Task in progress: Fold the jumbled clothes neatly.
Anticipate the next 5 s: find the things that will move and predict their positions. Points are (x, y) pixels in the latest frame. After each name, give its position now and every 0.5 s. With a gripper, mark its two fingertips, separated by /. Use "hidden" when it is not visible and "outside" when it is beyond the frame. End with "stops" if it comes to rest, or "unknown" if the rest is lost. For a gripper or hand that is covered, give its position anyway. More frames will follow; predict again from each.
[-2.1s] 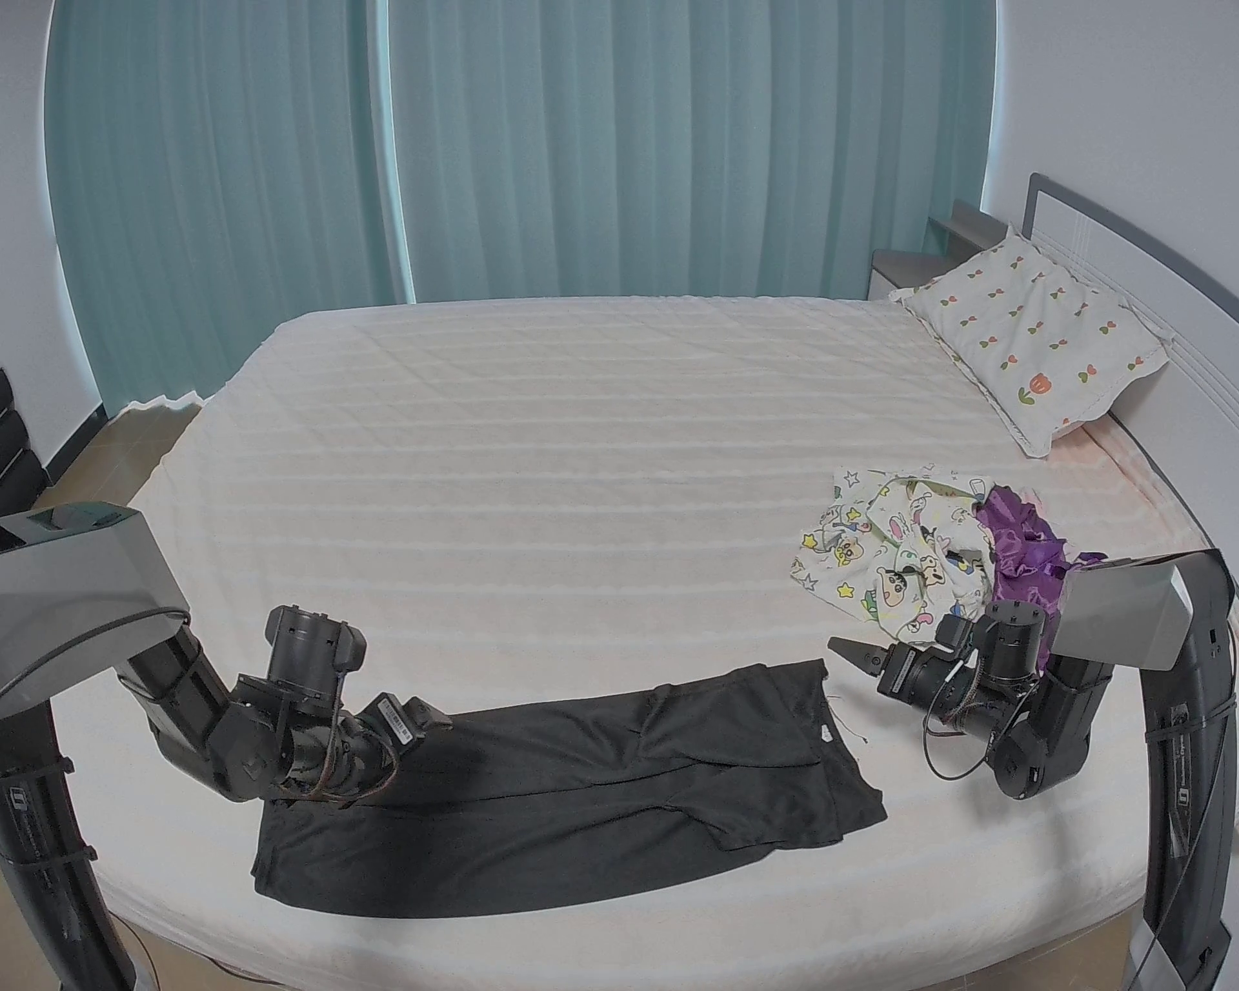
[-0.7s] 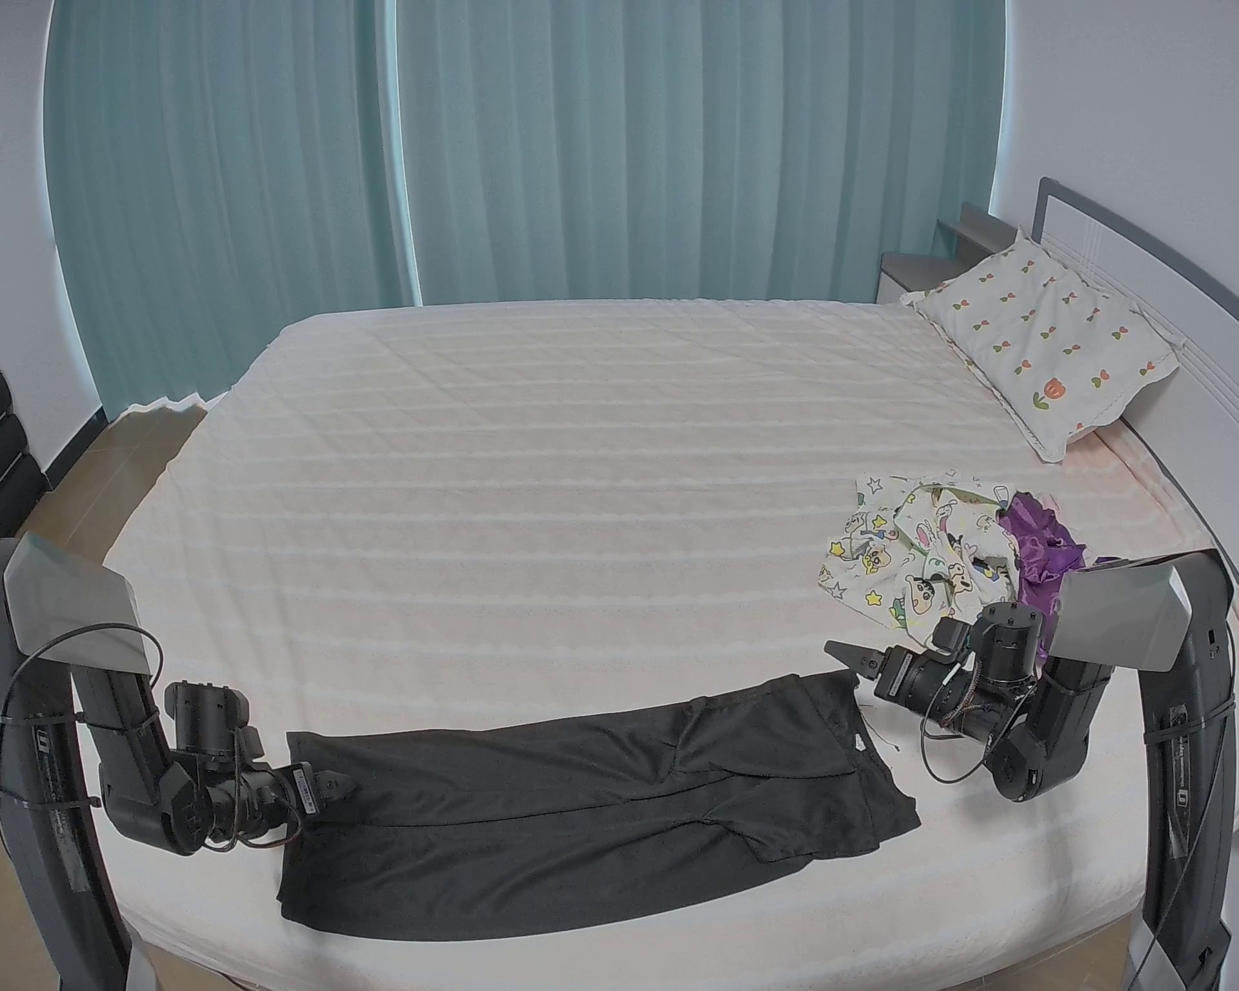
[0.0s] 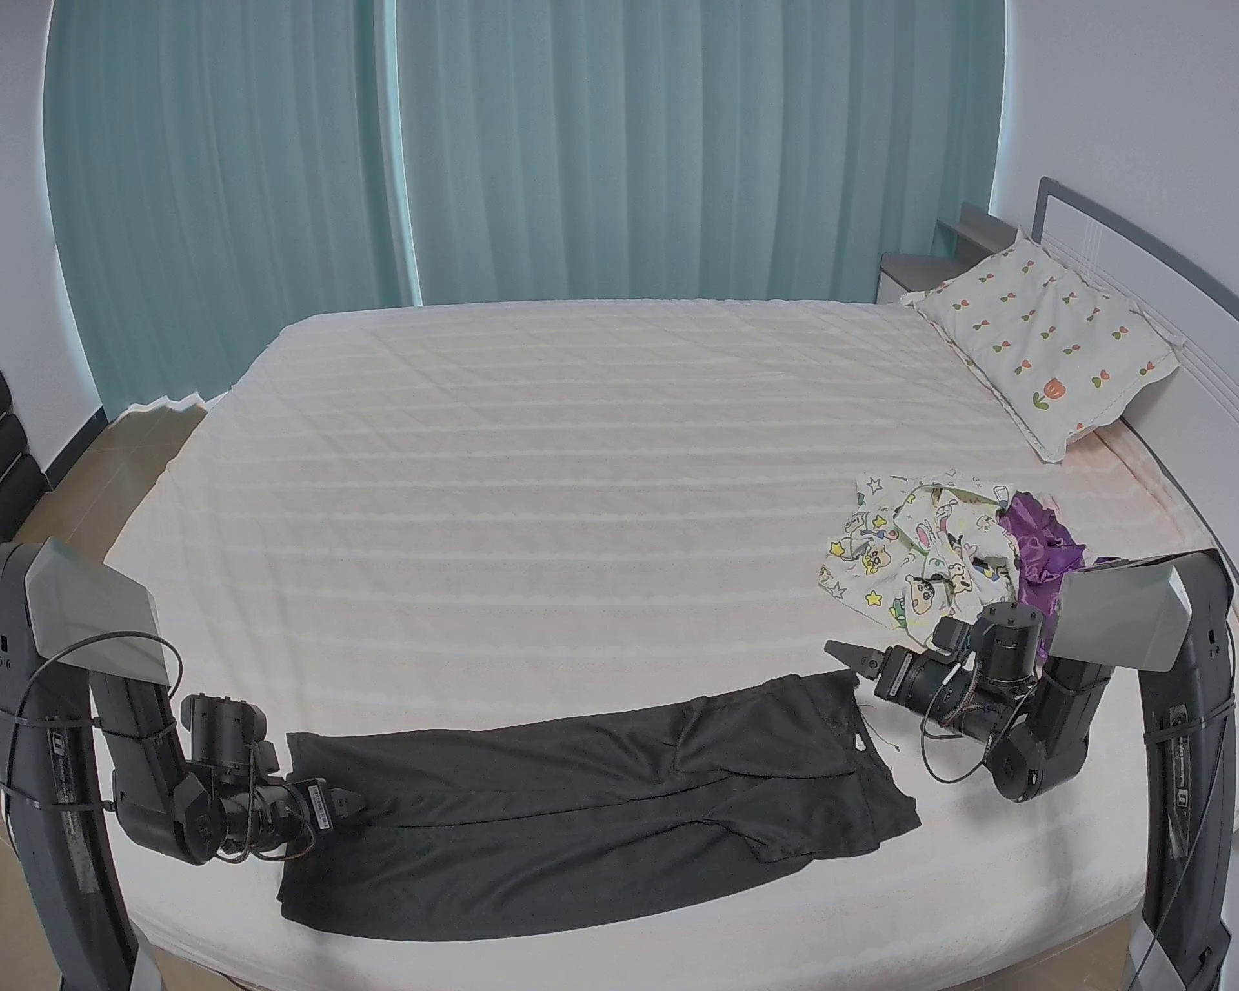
black trousers: (596, 813) (596, 813) (570, 811) (524, 810) (503, 806) (509, 807) (472, 806) (420, 805) (407, 810) (411, 808) (420, 778)
robot's left gripper: (298, 815)/(362, 802) (328, 814)/(334, 813) (292, 787)/(297, 785) (222, 763)/(227, 760) (211, 735)/(216, 731) (294, 762)/(300, 758) (355, 773)/(362, 770) (424, 767)/(432, 764) (417, 767)/(502, 730) (421, 799)/(499, 744) (419, 836)/(489, 770)

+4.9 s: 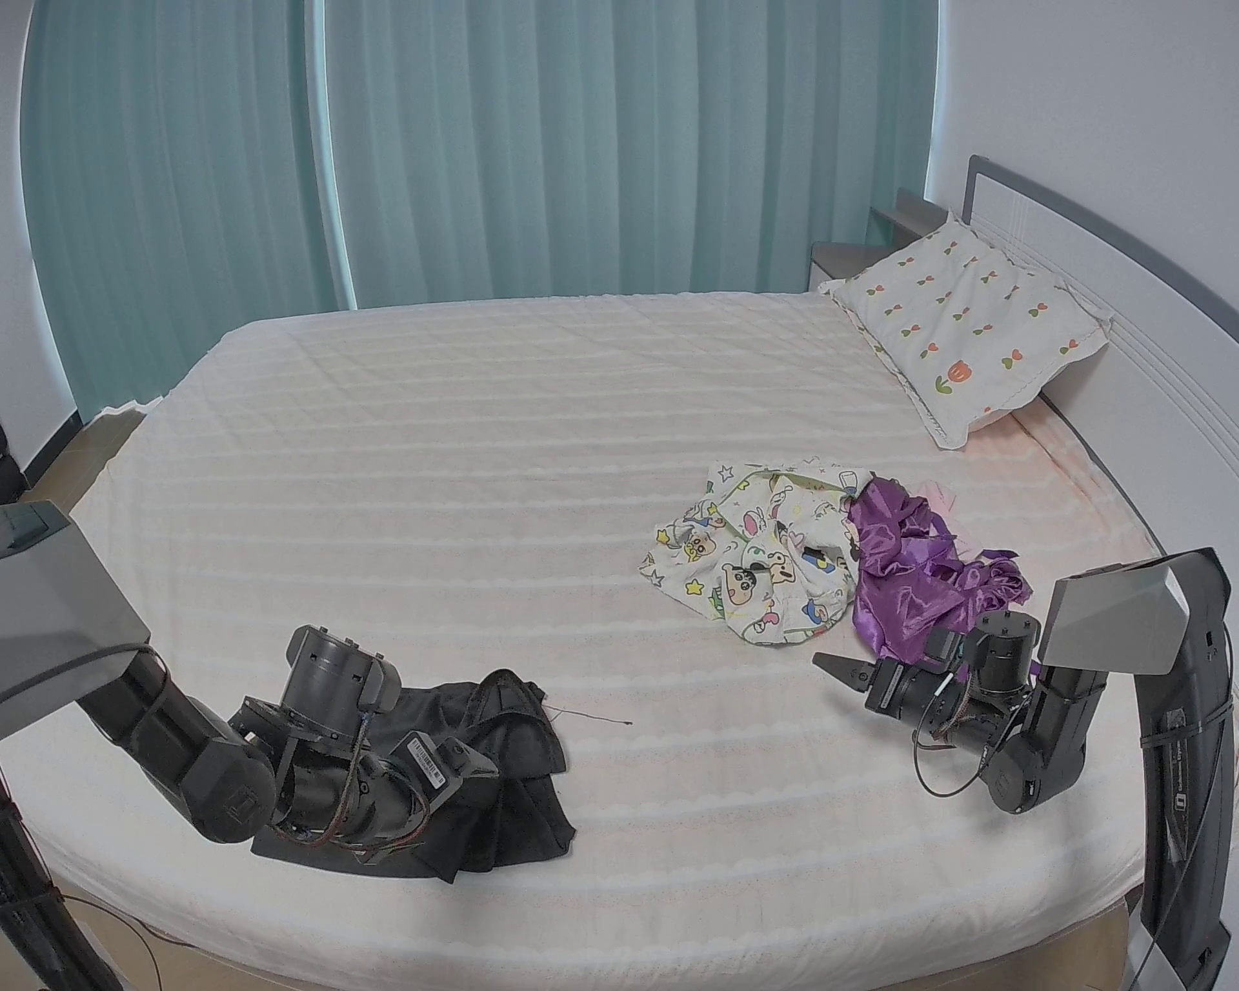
black trousers: (420, 780) (420, 770) (488, 777) (537, 783) (575, 789) (612, 794) (619, 795) (622, 793) (625, 790) (624, 772) (633, 757)
robot's left gripper: (420, 836)/(491, 771) (405, 822)/(463, 747) (360, 796)/(406, 720) (360, 799)/(405, 725) stops
robot's right gripper: (818, 655)/(864, 672) (812, 663)/(859, 680) (804, 667)/(852, 683) (739, 682)/(791, 698) (675, 688)/(731, 707) (694, 687)/(754, 709) (672, 713)/(737, 734) (722, 692)/(725, 693) (731, 666)/(743, 674) (715, 676)/(777, 702) (651, 747)/(731, 740)

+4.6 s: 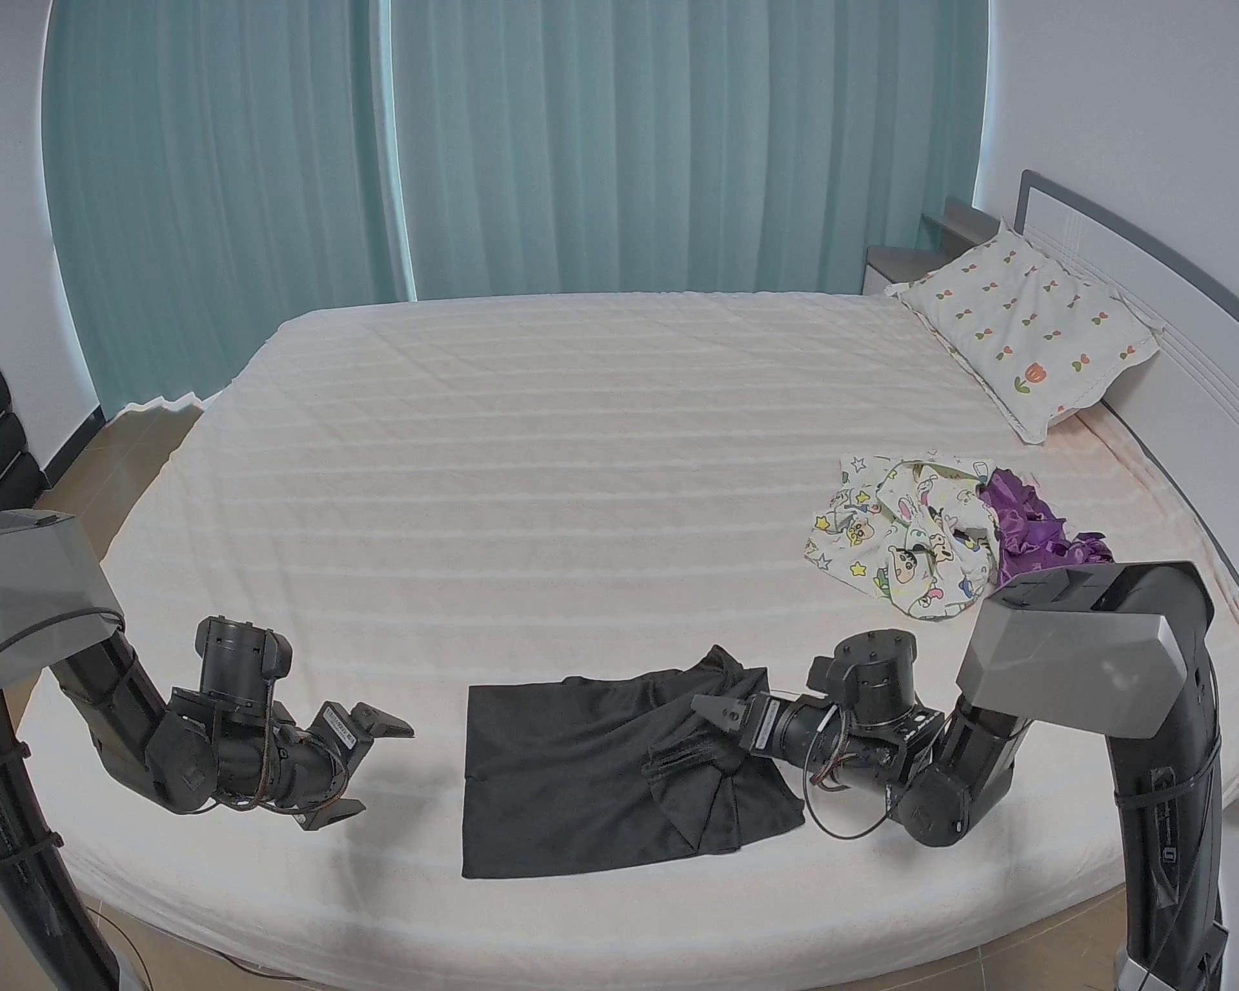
black trousers: (623, 768) (635, 754) (658, 743) (688, 748) stops
robot's right gripper: (700, 696)/(767, 714) (653, 749)/(735, 741) (657, 747)/(743, 731) (724, 740)/(809, 724) (775, 740)/(860, 726) (809, 737)/(892, 729) (839, 760)/(921, 755) (864, 770)/(946, 772) (870, 766)/(954, 770) (809, 784)/(885, 785) (834, 780)/(865, 783)

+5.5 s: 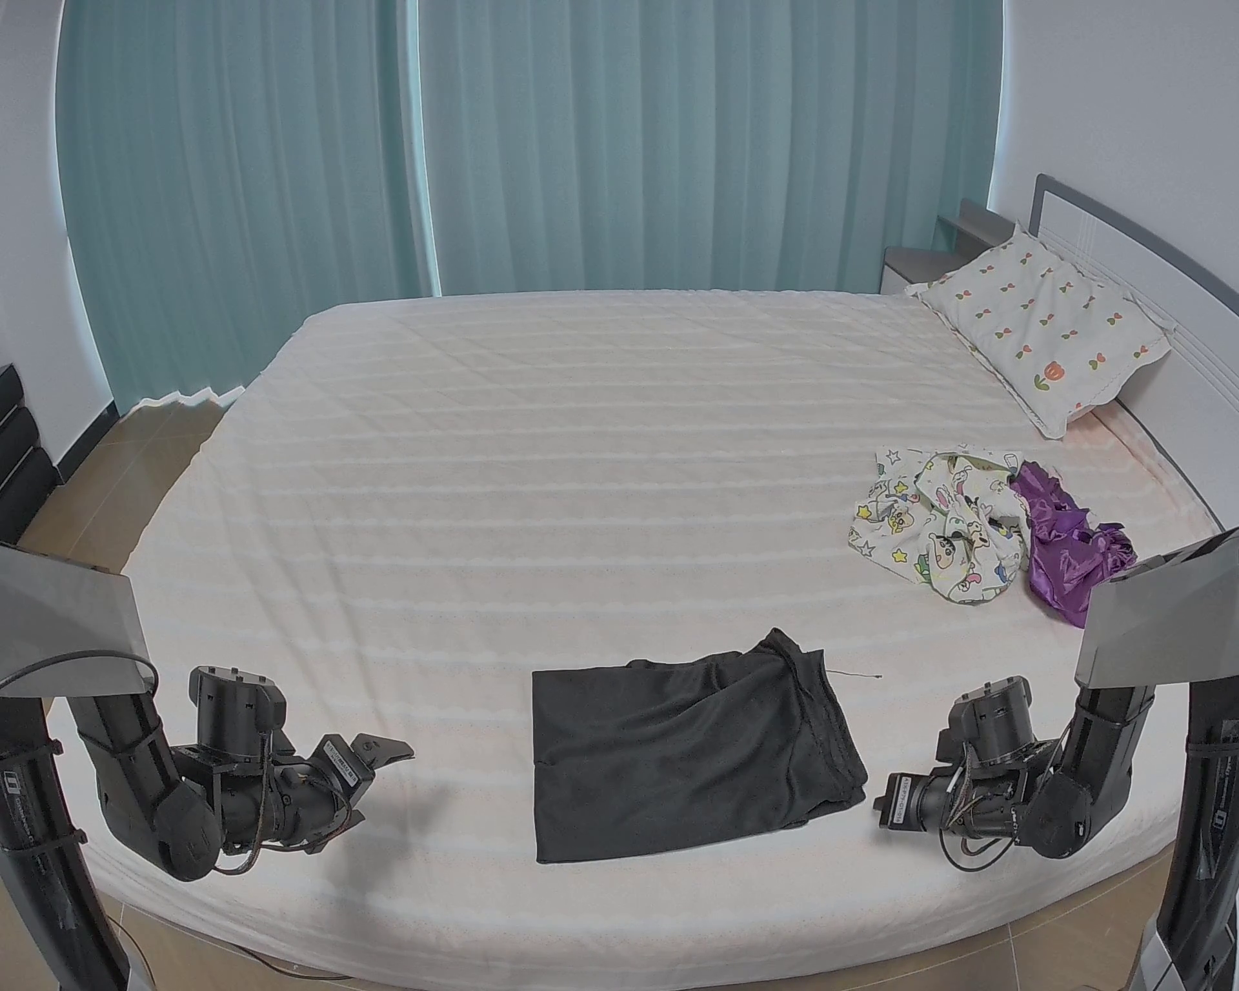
robot's right gripper: (877, 801)/(881, 801) (795, 743)/(866, 761) (797, 763)/(870, 771) (821, 767)/(852, 770) (860, 775)/(865, 775) (823, 773)/(900, 777) (808, 637)/(880, 659) (757, 625)/(822, 650) (798, 635)/(802, 637) (819, 631)/(823, 633) (814, 632)/(870, 671)

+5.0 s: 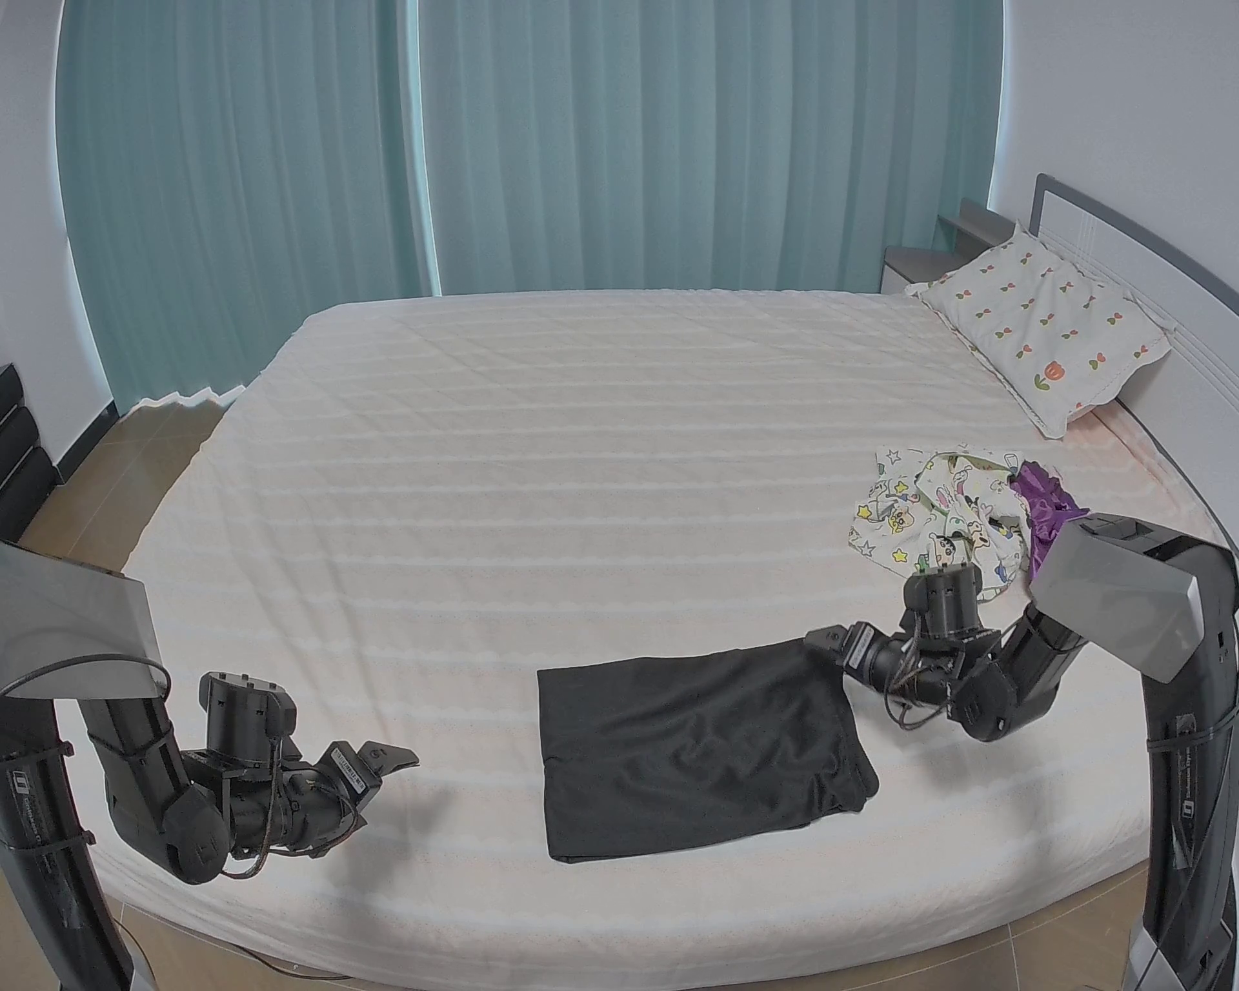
black trousers: (703, 745) (701, 739) (699, 711) (702, 705) (706, 706) (708, 708) (709, 708) (711, 720) (714, 735) (716, 749) (716, 749)
robot's right gripper: (814, 632)/(870, 671) (835, 732)/(892, 758) (830, 731)/(885, 756) (835, 733)/(862, 745) (868, 752)/(872, 753) (863, 749)/(895, 758) (848, 630)/(893, 667) (829, 611)/(870, 655) (811, 623)/(854, 664) (838, 632)/(840, 634) (842, 630)/(844, 632)

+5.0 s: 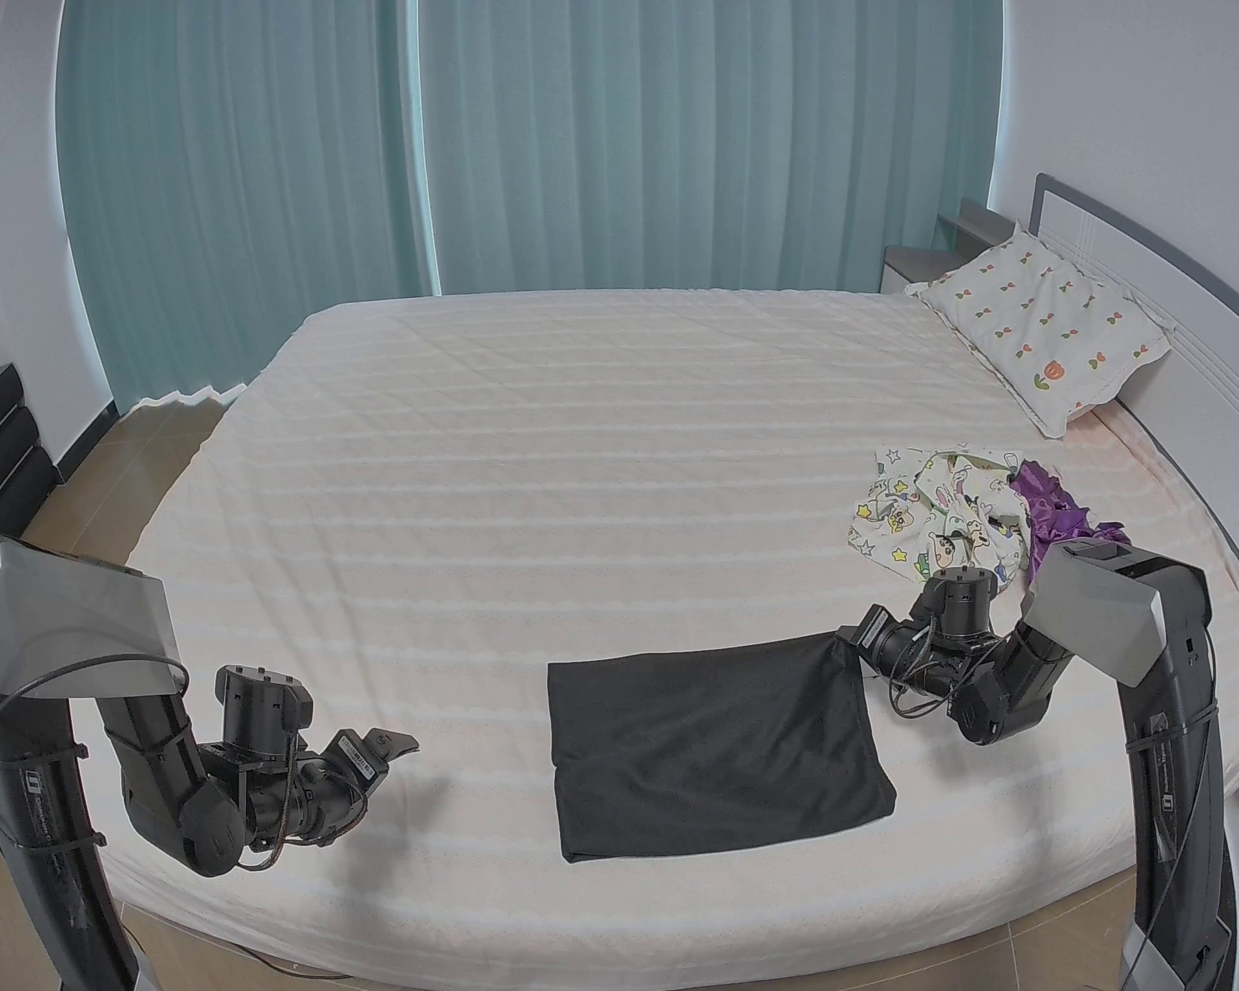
robot's right gripper: (842, 630)/(844, 632) (838, 606)/(880, 651) (831, 706)/(886, 721) (812, 722)/(861, 728) (817, 728)/(869, 730) (810, 723)/(860, 722) (799, 750)/(850, 739) (820, 740)/(830, 738) (835, 743)/(838, 743) (845, 743)/(849, 743) (847, 740)/(851, 740)

